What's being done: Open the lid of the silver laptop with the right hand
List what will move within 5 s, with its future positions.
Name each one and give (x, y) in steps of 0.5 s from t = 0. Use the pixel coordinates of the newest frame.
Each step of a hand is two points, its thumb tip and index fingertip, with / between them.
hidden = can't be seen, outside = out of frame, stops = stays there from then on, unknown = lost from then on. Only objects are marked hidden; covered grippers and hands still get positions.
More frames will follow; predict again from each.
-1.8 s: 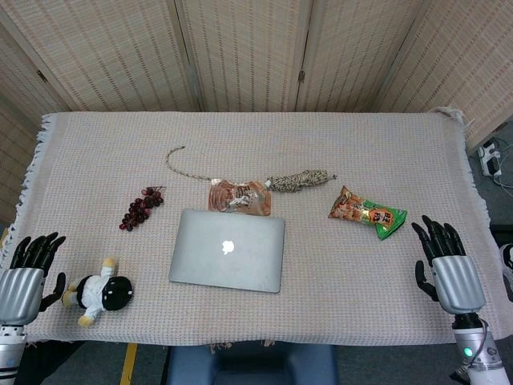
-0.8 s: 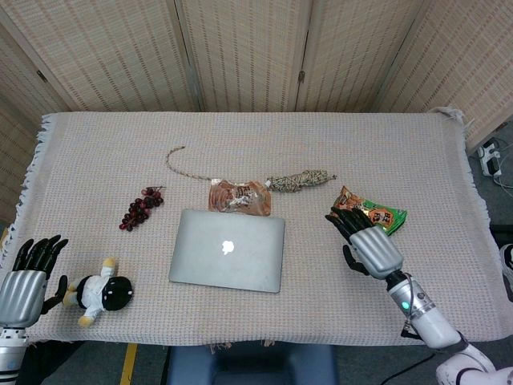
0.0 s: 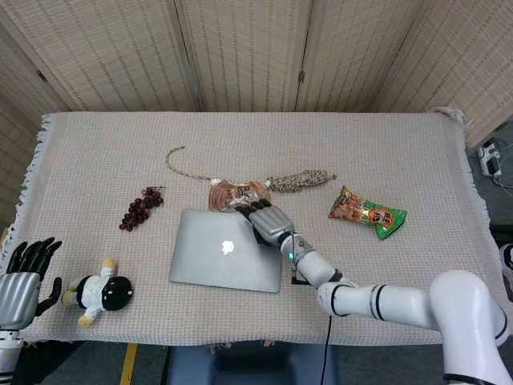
silver laptop: (228, 249) (226, 255) (225, 264) (225, 279) (225, 279) (225, 279) (225, 279) (225, 279) (224, 276) (220, 270) (218, 261)
left robot hand: (58, 278)/(61, 242) (57, 279)/(60, 243) (57, 279)/(61, 243) (60, 279)/(63, 243) (62, 278)/(66, 242) (63, 279)/(67, 243) (62, 281)/(65, 244) (60, 281)/(64, 244) (59, 282)/(62, 245) (58, 282)/(61, 245) (71, 282)/(79, 250)
right robot hand: (255, 230)/(236, 208) (243, 235)/(225, 214) (234, 241)/(215, 222) (240, 251)/(218, 232) (267, 262)/(240, 238) (257, 299)/(223, 278) (236, 316)/(198, 300) (227, 317)/(190, 300) (223, 314)/(185, 298) (216, 309)/(182, 295) (211, 299)/(179, 291)

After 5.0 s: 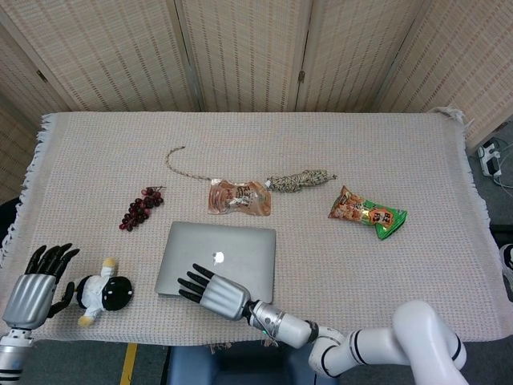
silver laptop: (218, 261) (216, 254) (216, 250) (216, 248) (216, 246) (216, 243) (216, 242) (217, 240) (217, 234) (217, 225) (218, 218)
left robot hand: (71, 282)/(79, 250) (107, 300)/(123, 269) (132, 306)/(151, 282) (149, 304)/(169, 279) (160, 303)/(180, 278) stops
right robot hand: (211, 299)/(179, 291) (207, 287)/(177, 278) (205, 281)/(176, 269) (205, 278)/(176, 267) (206, 276)/(178, 265) (209, 273)/(183, 261) (214, 264)/(188, 246) (219, 234)/(197, 214) (230, 204)/(211, 180) (244, 178)/(228, 150) (258, 163)/(246, 132)

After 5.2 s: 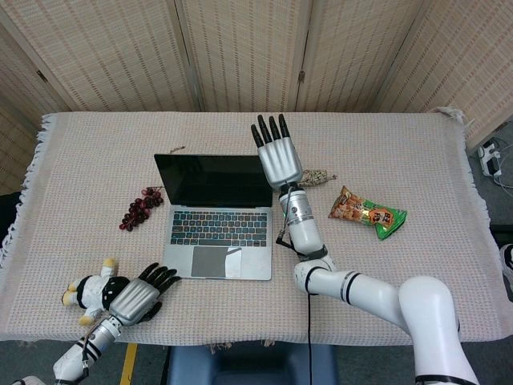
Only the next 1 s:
left robot hand: (160, 303)/(180, 278) (160, 305)/(180, 279) (151, 295)/(170, 266)
right robot hand: (263, 158)/(252, 125) (265, 160)/(252, 124) (295, 195)/(276, 153)

